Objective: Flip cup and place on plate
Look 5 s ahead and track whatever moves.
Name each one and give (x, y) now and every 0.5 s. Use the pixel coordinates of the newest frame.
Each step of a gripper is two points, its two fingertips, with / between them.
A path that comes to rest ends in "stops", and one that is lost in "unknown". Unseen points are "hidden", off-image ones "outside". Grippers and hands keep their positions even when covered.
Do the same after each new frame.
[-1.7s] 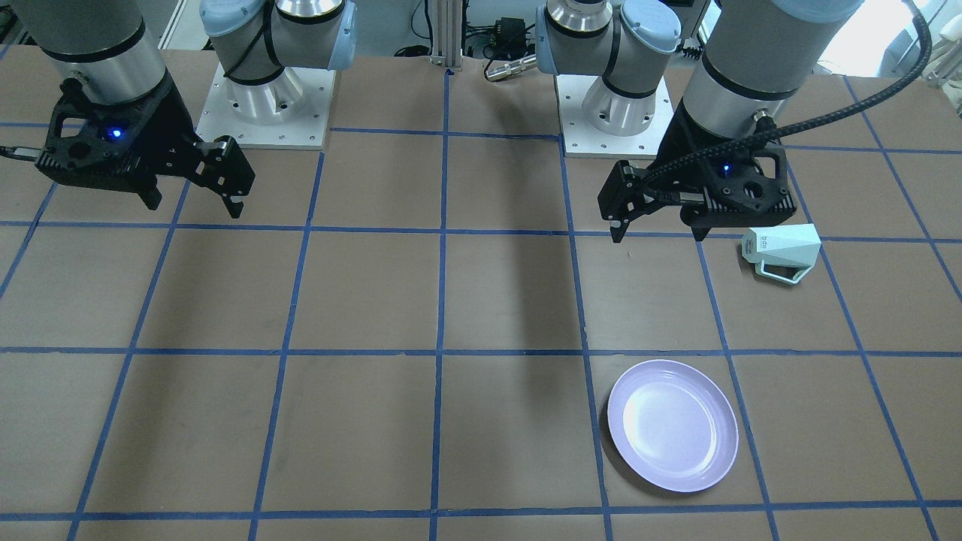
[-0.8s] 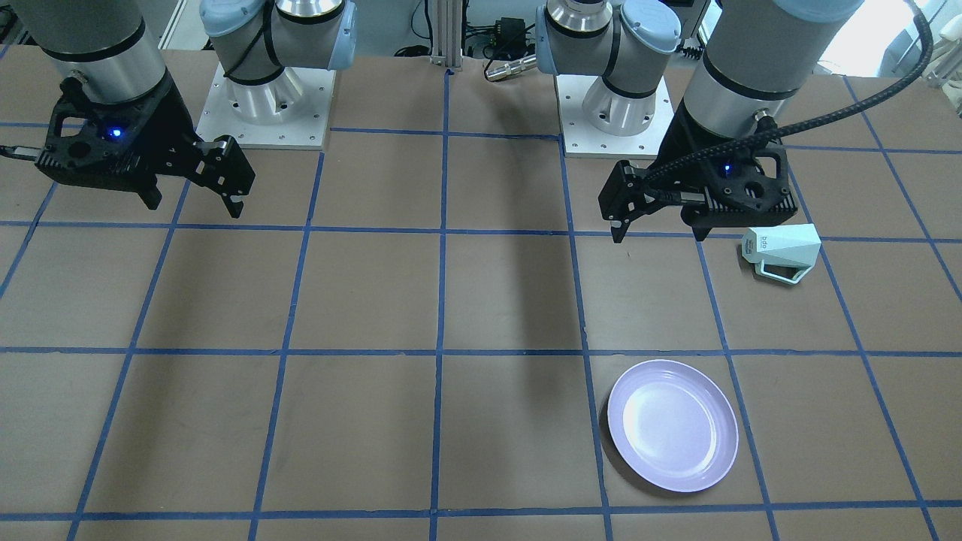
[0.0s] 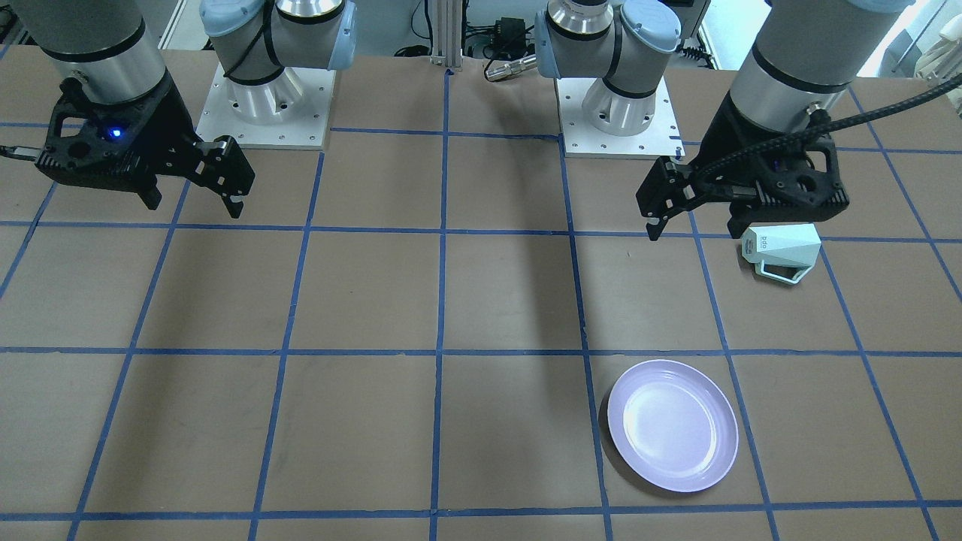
robot's left gripper: (727, 234)/(653, 236) (765, 225)/(691, 225) (795, 221)/(719, 217) (838, 217)/(760, 204) (911, 202)/(836, 184) (957, 186)/(890, 165) (957, 179)/(902, 159) (951, 189)/(904, 168) (948, 205)/(909, 184) (931, 219)/(903, 197) (891, 235)/(874, 212)

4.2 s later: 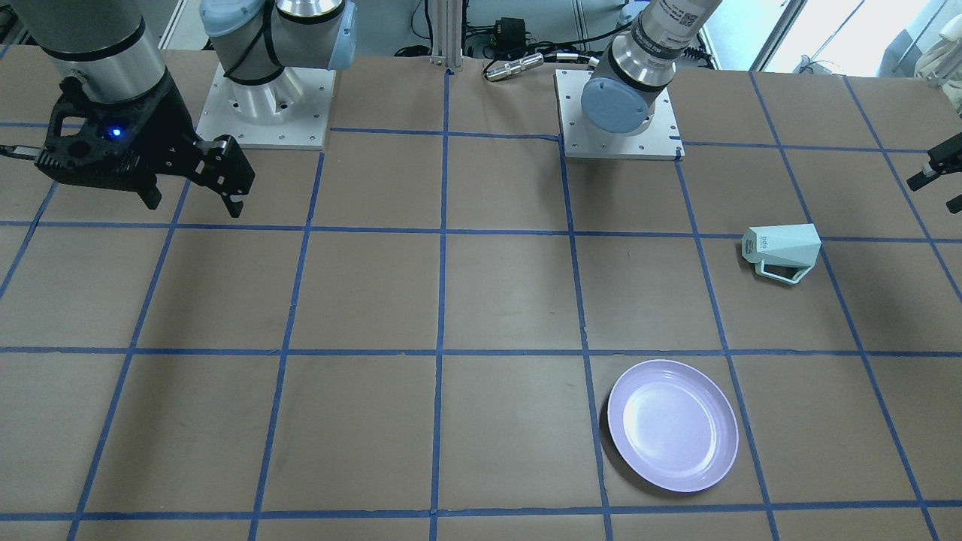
robot's left gripper: (946, 209)/(910, 189) (919, 223)/(895, 201) (878, 242)/(864, 219) (846, 253)/(842, 228) (824, 253)/(829, 225) (814, 250)/(823, 221) (805, 253)/(815, 225) (790, 253)/(801, 227) (781, 254)/(793, 228) (778, 253)/(787, 230) (773, 251)/(781, 232)

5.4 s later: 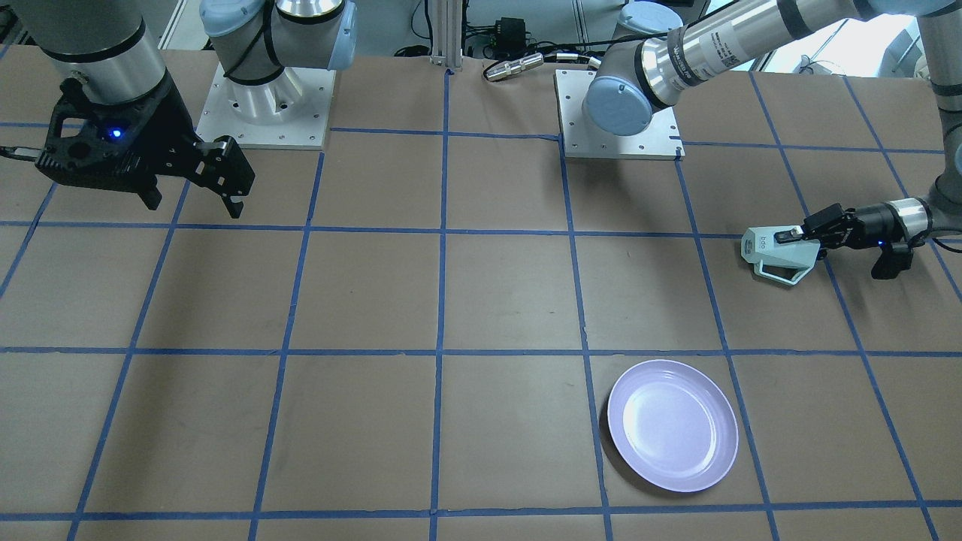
mint green faceted cup: (783, 249) (787, 251) (791, 253) (795, 255) (800, 253) (800, 250) (799, 248) (790, 256) (765, 283) (743, 312) (733, 355)
robot's left gripper: (772, 246)/(775, 239) (774, 247)/(776, 243) (775, 247)/(776, 243) (784, 247)/(786, 245) (790, 245)/(791, 243) (788, 243)/(788, 240) (783, 240)/(783, 237) (770, 241)/(768, 239) (738, 266)/(735, 264) (711, 303)/(706, 301) (704, 343)/(699, 341)

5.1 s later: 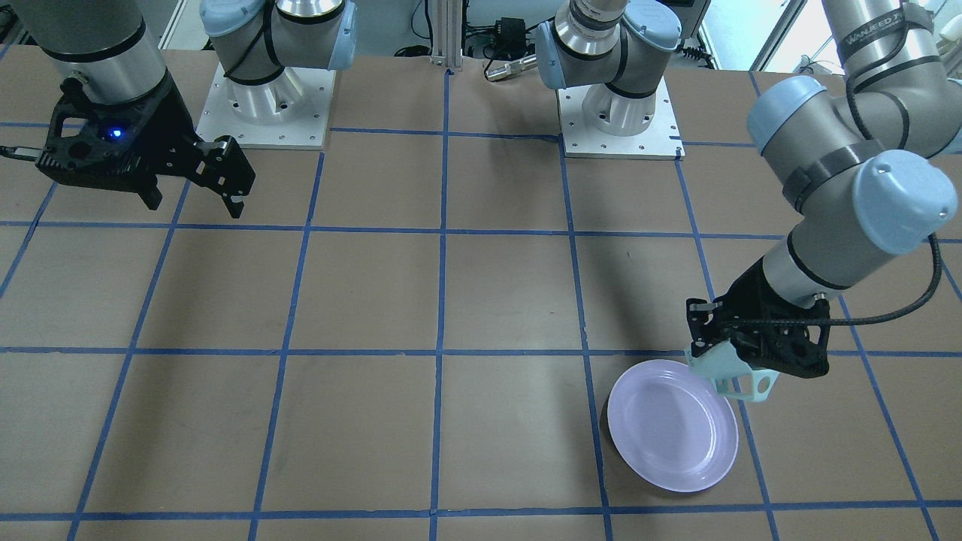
mint green faceted cup: (731, 365) (712, 381) (693, 396) (683, 401) (681, 396) stops
robot's left gripper: (700, 353)/(694, 351) (682, 387)/(676, 385) (665, 398)/(660, 396) (653, 399)/(648, 398) (652, 398)/(647, 397) (652, 398)/(647, 397) (663, 400)/(635, 392) (673, 390)/(615, 373) (684, 343)/(621, 325) (718, 269)/(646, 256) (705, 224)/(630, 218)

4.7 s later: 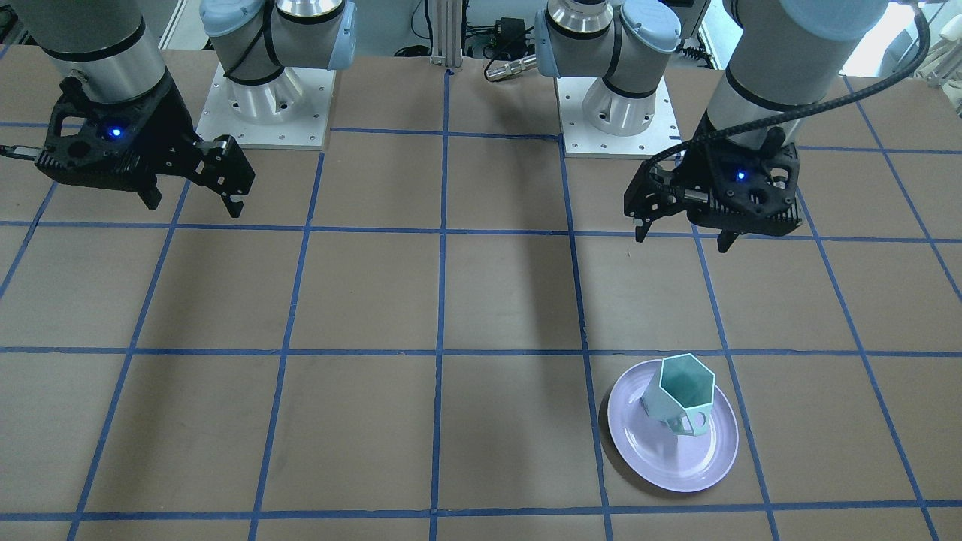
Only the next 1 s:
robot's left gripper: (715, 248)/(640, 238) (696, 209)/(622, 203) (689, 196)/(616, 194)

